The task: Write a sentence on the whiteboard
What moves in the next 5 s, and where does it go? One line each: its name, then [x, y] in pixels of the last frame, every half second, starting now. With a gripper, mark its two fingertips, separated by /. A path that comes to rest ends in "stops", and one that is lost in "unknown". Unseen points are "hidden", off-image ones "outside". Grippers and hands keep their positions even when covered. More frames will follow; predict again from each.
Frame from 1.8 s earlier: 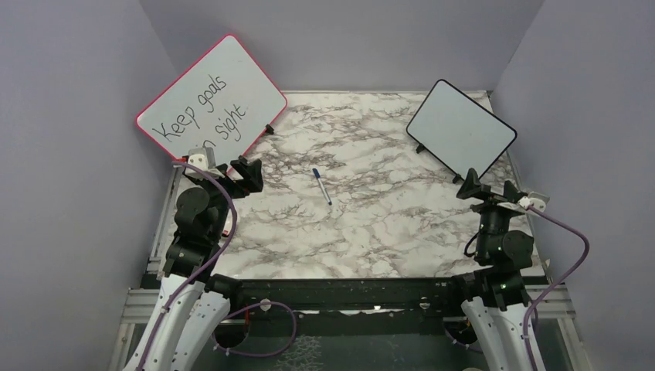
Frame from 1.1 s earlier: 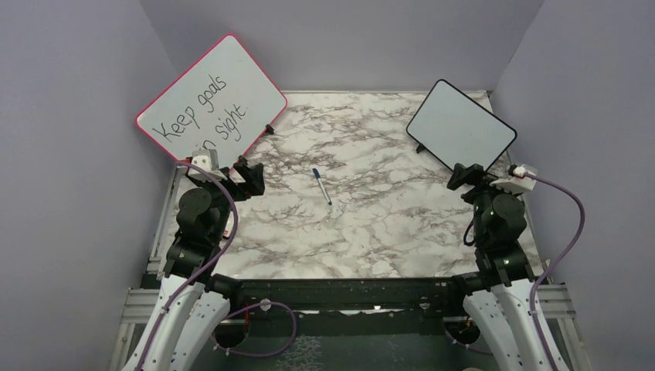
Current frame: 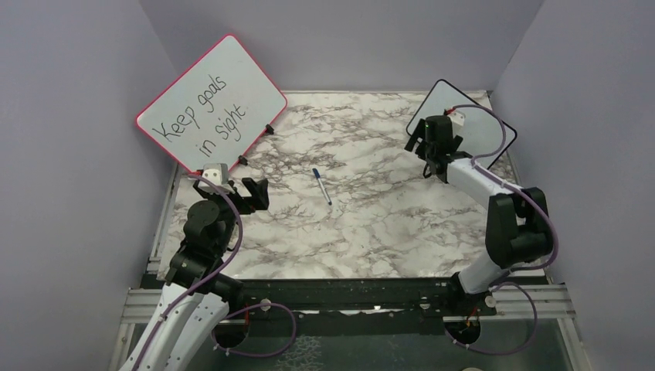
small black-framed whiteboard: [462, 130] [462, 130] [462, 130] [460, 129] [424, 135] [383, 143] [370, 153] [377, 165] [380, 171] stops
robot's left gripper: [234, 180]/[265, 179] [233, 181]/[265, 179] [235, 182]/[266, 180] [236, 182]/[267, 181] [235, 182]/[267, 181] [235, 182]/[267, 181] [236, 182]/[268, 181] [239, 187]/[270, 185] [242, 186]/[273, 185] [255, 184]/[284, 183] [267, 181]/[294, 174]
robot's right gripper: [412, 143]/[435, 154] [412, 151]/[424, 157] [416, 146]/[423, 150] [418, 151]/[419, 152] [391, 167]/[393, 167] [361, 184]/[362, 184] [357, 195]/[358, 195] [363, 208]/[364, 208] [362, 214]/[363, 213] [364, 219]/[371, 218] [365, 213]/[384, 209]

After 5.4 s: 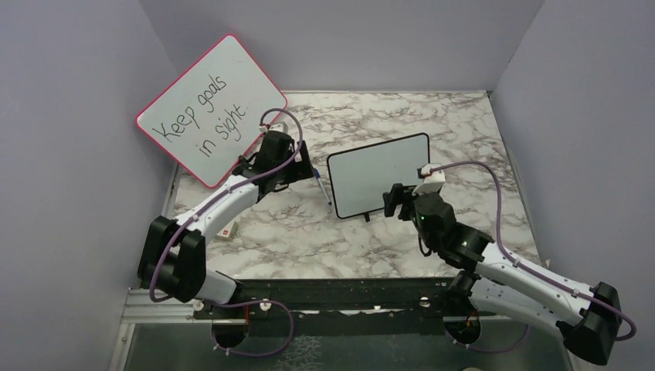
white marker pen: [322, 187] [322, 187] [318, 188] [310, 192] [302, 198] [297, 202] [299, 198] [302, 182] [301, 176] [301, 174] [306, 173]
blue marker cap: [316, 173] [316, 173] [313, 175] [308, 177] [302, 183] [297, 187] [296, 181] [293, 166] [289, 161] stops
robot's left gripper: [285, 175]/[311, 168] [297, 171]/[320, 167] [306, 172]/[321, 171] [305, 176]/[308, 176] [300, 181]/[305, 181] [296, 185]/[298, 185] [295, 175]/[297, 174] [292, 160]/[294, 159] [288, 158]/[289, 157] stops
robot's right gripper: [385, 193]/[410, 191] [397, 193]/[423, 193] [399, 192]/[426, 192] [399, 192]/[425, 193] [398, 192]/[425, 192] [388, 195]/[414, 191] [362, 199]/[384, 189] [332, 195]/[351, 184] [308, 187]/[323, 178] [301, 181]/[309, 176] [306, 180]/[308, 178]

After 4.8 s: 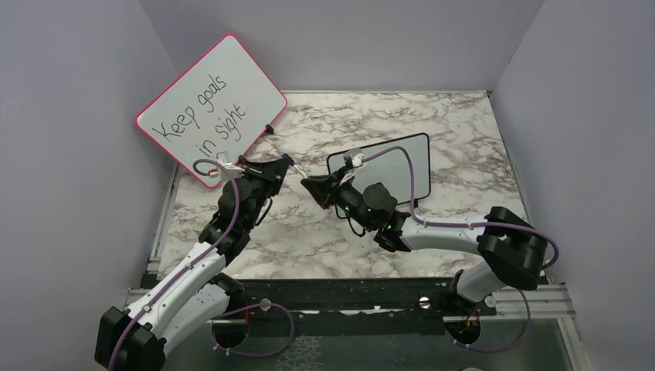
white marker pen: [302, 173] [314, 174] [329, 180] [327, 195] [327, 207] [327, 214] [328, 212] [329, 210] [329, 209] [340, 213] [356, 203]
blue marker cap: [288, 160] [300, 162] [313, 172] [310, 190] [309, 205] [308, 215] [309, 213] [309, 212] [308, 211] [307, 209] [303, 195]
robot's left gripper: [288, 159]/[288, 158] [278, 164]/[291, 155] [275, 163]/[299, 176] [303, 180]/[314, 207] [313, 204]/[315, 214] [314, 216]/[315, 218] [314, 213]/[314, 216] [315, 213]/[315, 215] [314, 212]/[314, 215] [314, 211]/[314, 214] [310, 196]/[311, 199]
robot's right gripper: [304, 179]/[305, 178] [314, 179]/[316, 177] [333, 187]/[335, 185] [332, 204]/[333, 202] [330, 212]/[330, 209] [330, 219]/[330, 213] [329, 220]/[329, 210] [327, 214]/[327, 209] [326, 213]/[326, 209] [345, 215]/[345, 211] [361, 206]/[362, 202]

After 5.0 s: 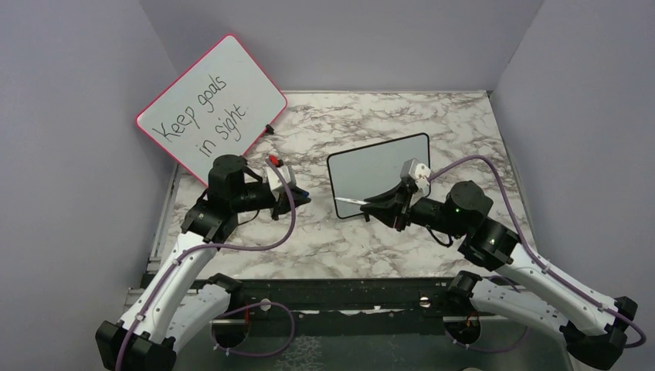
white marker pen: [357, 202] [371, 186] [374, 186] [377, 185] [375, 186] [372, 188] [363, 186] [362, 184] [363, 183] [361, 185] [356, 186]
robot's left gripper: [310, 196]/[310, 198] [294, 171]/[296, 171] [299, 184]/[300, 184] [300, 185]/[302, 185] [292, 177]/[303, 177] [282, 158]/[303, 156] [299, 144]/[315, 147] [327, 154]/[335, 159] [339, 157]/[339, 157] [333, 167]/[333, 167] [333, 168]/[333, 168]
robot's right gripper: [361, 206]/[363, 202] [374, 190]/[376, 187] [379, 188]/[381, 185] [379, 187]/[381, 185] [376, 188]/[379, 186] [372, 190]/[375, 188] [360, 190]/[362, 187] [361, 184]/[364, 182] [362, 184]/[365, 182] [360, 187]/[363, 184] [355, 187]/[358, 185]

